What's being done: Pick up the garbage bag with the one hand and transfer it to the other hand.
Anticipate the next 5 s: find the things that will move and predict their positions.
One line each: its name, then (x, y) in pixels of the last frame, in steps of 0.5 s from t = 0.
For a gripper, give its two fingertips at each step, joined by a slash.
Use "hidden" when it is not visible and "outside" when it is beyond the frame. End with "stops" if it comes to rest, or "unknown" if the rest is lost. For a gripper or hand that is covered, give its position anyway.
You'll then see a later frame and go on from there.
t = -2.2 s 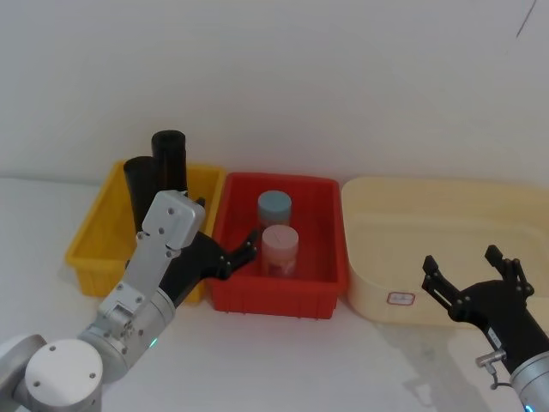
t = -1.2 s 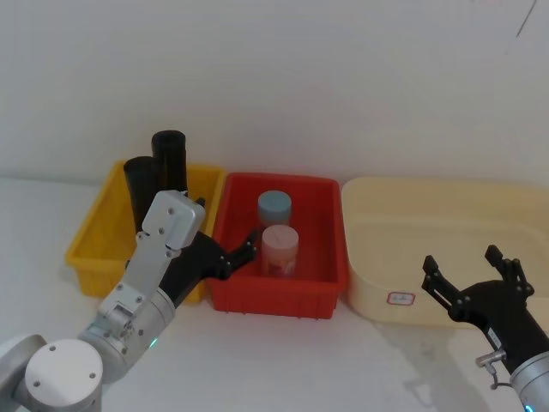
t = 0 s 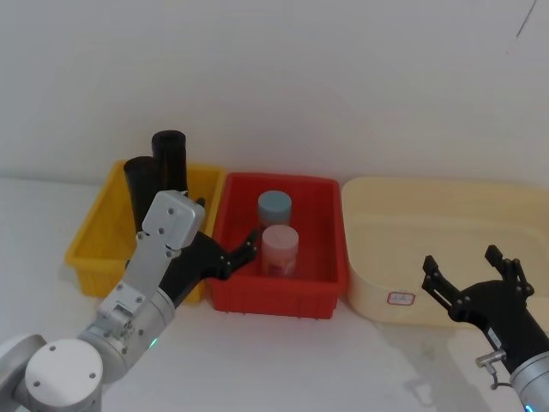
robot's left gripper: (205, 205)/(256, 236) (205, 205)/(256, 236) (208, 193)/(259, 224) (182, 174)/(238, 201) (98, 181)/(158, 207) (64, 186)/(124, 210) (71, 204)/(126, 226) (97, 217)/(148, 238) (108, 212)/(158, 231) (113, 203)/(162, 221) (118, 197)/(166, 215)

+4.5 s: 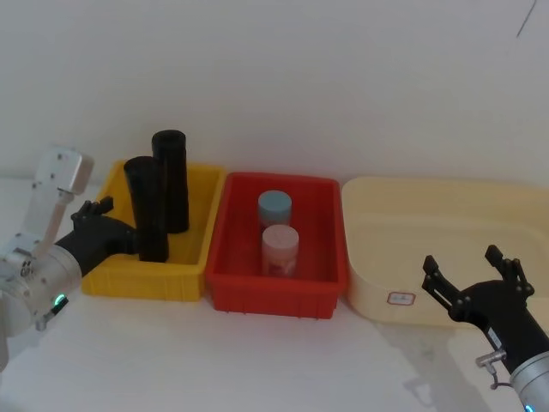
robot's left gripper: (113, 203)/(162, 221) (118, 197)/(166, 215) (126, 197)/(173, 216) (123, 201)/(170, 220) (125, 199)/(171, 216) (141, 196)/(185, 214) (147, 196)/(191, 214) stops
robot's right gripper: (429, 262)/(489, 250) (428, 262)/(489, 250) (428, 262)/(488, 250) (428, 262)/(488, 250) (428, 262)/(488, 250) (428, 262)/(488, 250) (428, 262)/(488, 250) (414, 254)/(472, 238) (361, 222)/(413, 197) (299, 191)/(343, 159) (264, 199)/(302, 168)

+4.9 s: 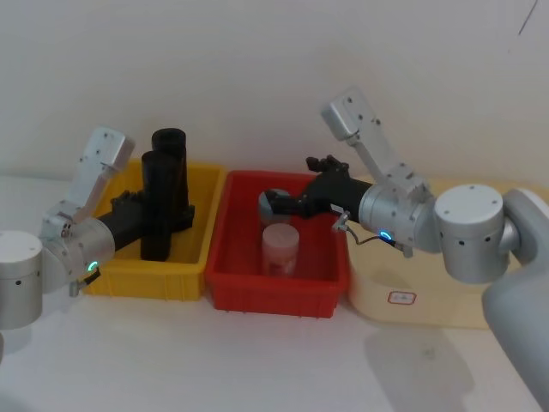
robot's left gripper: (149, 195)/(192, 213) (149, 195)/(193, 213) (149, 195)/(193, 213) (149, 195)/(193, 213) (149, 195)/(193, 213) (149, 195)/(193, 213) (149, 195)/(192, 213) (150, 195)/(192, 213) (159, 198)/(184, 209) (161, 200)/(181, 208) (162, 199)/(180, 206)
robot's right gripper: (269, 195)/(308, 164) (255, 216)/(291, 187) (259, 233)/(294, 202) (263, 250)/(297, 217) (263, 256)/(297, 223) (263, 257)/(294, 227) (267, 253)/(289, 232) stops

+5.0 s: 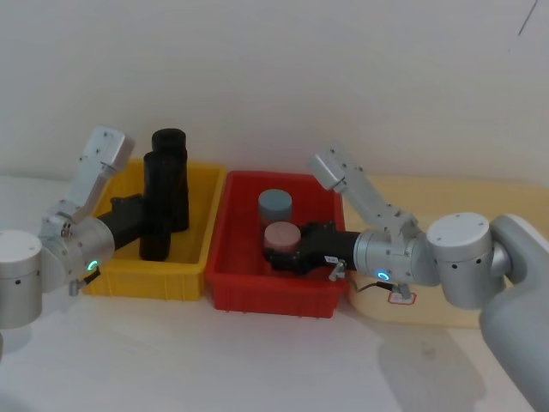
black garbage bag roll: (158, 206) (162, 154) (166, 101) (177, 79) (190, 80) (194, 71) (201, 88) (210, 118) (211, 124) (213, 119) (220, 123)
pink lidded jar: (281, 250) (297, 217) (313, 184) (357, 161) (411, 156) (463, 172) (505, 209) (523, 238) (527, 245) stops
robot's left gripper: (162, 199)/(180, 206) (164, 157)/(182, 166) (173, 91)/(192, 103) (190, 72)/(208, 84) (204, 74)/(221, 86) (207, 59)/(224, 71) (214, 82)/(230, 92) (223, 113)/(237, 122) (224, 121)/(238, 130) (225, 112)/(240, 122) (232, 114)/(246, 123)
robot's right gripper: (267, 254)/(289, 232) (267, 231)/(291, 208) (291, 187)/(320, 162) (341, 160)/(374, 136) (394, 153)/(431, 133) (448, 165)/(488, 148) (496, 200)/(536, 188) (508, 226)/outside (512, 232)/outside (507, 217)/outside (471, 221)/(531, 202)

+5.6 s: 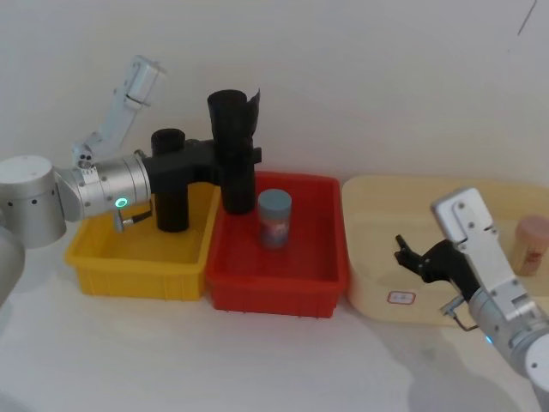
black garbage bag roll: (234, 151) (238, 155) (242, 153) (254, 153) (269, 155) (284, 157) (291, 159) (298, 161) (302, 160) stops
robot's left gripper: (249, 146)/(261, 155) (252, 153)/(264, 162) (259, 147)/(270, 157) (262, 146)/(273, 156) (280, 149)/(291, 159) (300, 153)/(310, 163) (313, 156)/(322, 167) (315, 157)/(324, 169) (319, 157)/(328, 169) stops
robot's right gripper: (402, 241)/(454, 211) (395, 240)/(447, 208) (384, 226)/(436, 192) (375, 216)/(427, 183) (355, 199)/(407, 169) (325, 171)/(373, 146) (297, 138)/(341, 115) (290, 128)/(338, 103) (290, 131)/(339, 104) (286, 130)/(335, 106) (286, 125)/(334, 104)

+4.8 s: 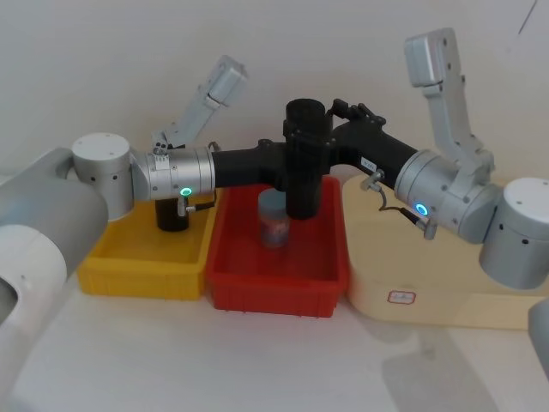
robot's right gripper: (286, 126)/(334, 105) (283, 126)/(330, 106) (274, 132)/(320, 111) (267, 131)/(313, 109) (261, 131)/(307, 107) (259, 131)/(304, 107) (267, 125)/(295, 111) stops

